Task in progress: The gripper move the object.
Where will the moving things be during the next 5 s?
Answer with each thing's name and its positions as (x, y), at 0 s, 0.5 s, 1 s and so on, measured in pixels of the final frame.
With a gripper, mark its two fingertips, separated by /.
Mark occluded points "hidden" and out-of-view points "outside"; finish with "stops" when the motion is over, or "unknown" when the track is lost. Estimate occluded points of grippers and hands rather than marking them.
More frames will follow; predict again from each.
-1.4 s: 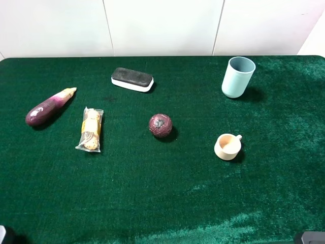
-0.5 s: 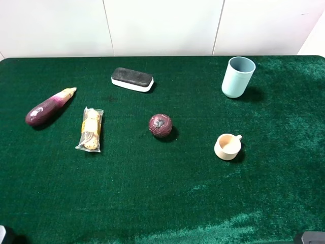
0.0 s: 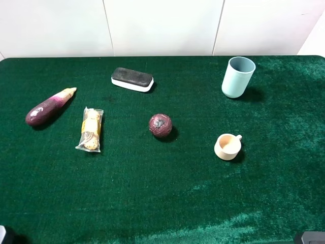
black robot gripper: outside outside outside outside (313, 29)/(324, 36) (301, 31)/(324, 37) (282, 33)/(324, 38) (266, 43)/(307, 48) (253, 55)/(289, 61) (241, 66)/(276, 72) (239, 73)/(273, 77)

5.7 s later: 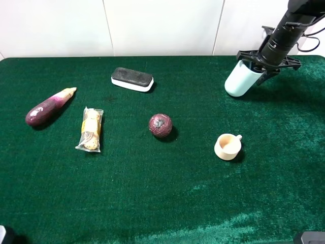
light blue cup: (244, 78) (246, 72) (249, 66) (247, 54) (232, 50) (213, 53) (197, 57) (180, 61) (168, 68) (160, 95) (155, 126)
black robot gripper: (254, 84)/(257, 85) (256, 78)/(259, 79) (258, 72)/(260, 73) (255, 62)/(258, 63) (241, 57)/(244, 58) (223, 59)/(226, 60) (207, 62)/(210, 63) (191, 65)/(194, 66) (180, 71)/(184, 72) (173, 96)/(177, 97) (168, 126)/(171, 126)

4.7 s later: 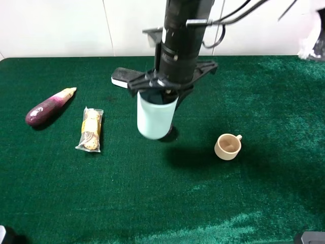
light blue cup: (157, 112) (153, 137) (159, 146) (160, 145) stops
black robot gripper: (171, 112)/(174, 112) (165, 138)/(169, 138) (171, 146)/(174, 146) (172, 146)/(175, 146) (175, 148)/(178, 147) (173, 148)/(184, 145) (168, 148)/(191, 141) (165, 145)/(199, 135) (175, 123)/(216, 115) (187, 101)/(233, 96) (187, 97)/(232, 90)

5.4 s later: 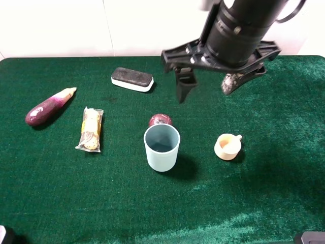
black robot gripper: (180, 103)/(225, 94) (169, 128)/(215, 117) (169, 141)/(212, 131) (189, 87)/(238, 73) (247, 45)/(301, 28) outside outside outside outside outside outside

